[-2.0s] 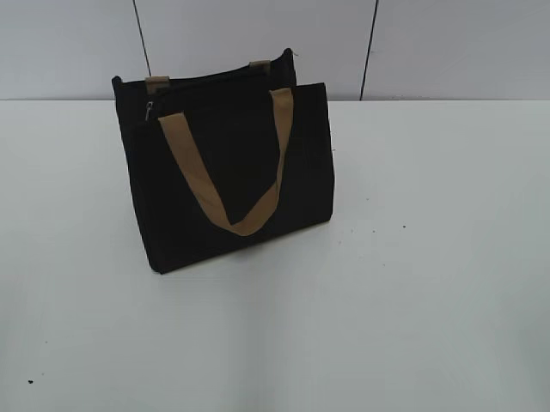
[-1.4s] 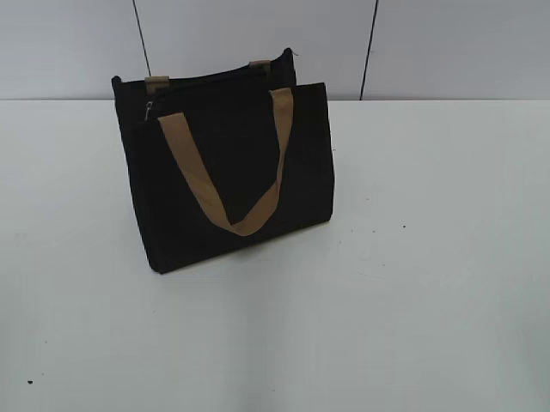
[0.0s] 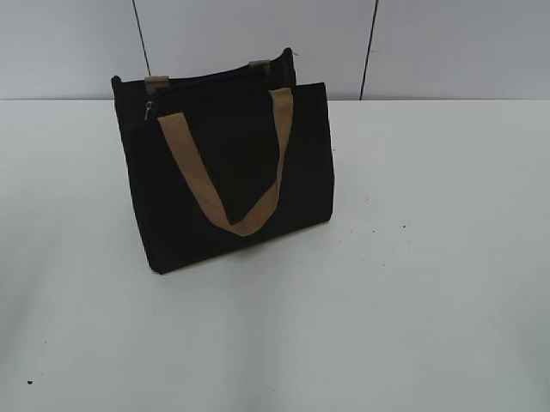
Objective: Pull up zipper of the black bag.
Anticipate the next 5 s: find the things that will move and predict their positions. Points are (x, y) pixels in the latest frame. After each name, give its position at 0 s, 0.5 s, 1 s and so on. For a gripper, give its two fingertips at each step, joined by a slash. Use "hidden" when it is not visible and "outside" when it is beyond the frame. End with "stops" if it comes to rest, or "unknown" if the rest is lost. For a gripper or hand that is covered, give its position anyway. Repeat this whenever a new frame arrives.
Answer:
metal zipper pull: (148, 111) (148, 111) (148, 111) (148, 111) (148, 111) (147, 110) (130, 103) (126, 100) stops
robot's left gripper: outside (27, 139)/(57, 155) (79, 158)/(96, 173) (128, 164)/(140, 177) (151, 186)/(161, 201) (155, 187)/(156, 189) (136, 168)/(137, 169) (125, 163)/(125, 164) (130, 162)/(130, 163) stops
robot's right gripper: outside outside outside outside outside outside outside (547, 98)/outside (271, 41)/(291, 7) (130, 70)/(134, 25) (100, 124)/(97, 81)

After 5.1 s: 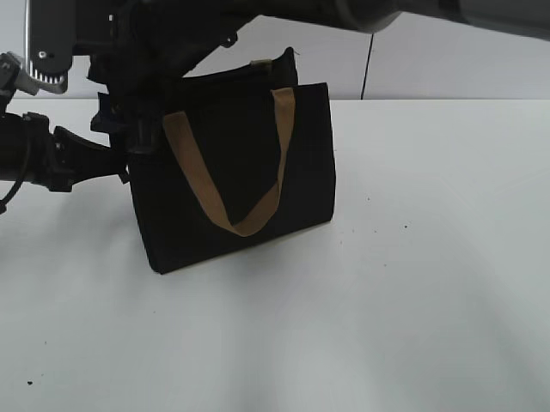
metal zipper pull: (125, 97) (124, 92) (123, 88) (139, 74) (156, 64) (233, 58) (280, 62) (275, 78) stops
robot's left gripper: (130, 162)/(130, 163) (121, 159)/(122, 160) (118, 146)/(118, 147) (113, 147)/(113, 148) (95, 147)/(96, 148) (85, 160)/(85, 161) (84, 159)/(85, 160) (73, 140)/(99, 156) outside/(9, 158) outside outside
robot's right gripper: (100, 128)/(97, 85) (98, 122)/(97, 90) (104, 102)/(104, 102) (107, 47)/(107, 47) (154, 40)/(154, 40) (236, 37)/(236, 37) (297, 44)/(297, 44) (280, 27)/(321, 11) (425, 29)/outside outside outside

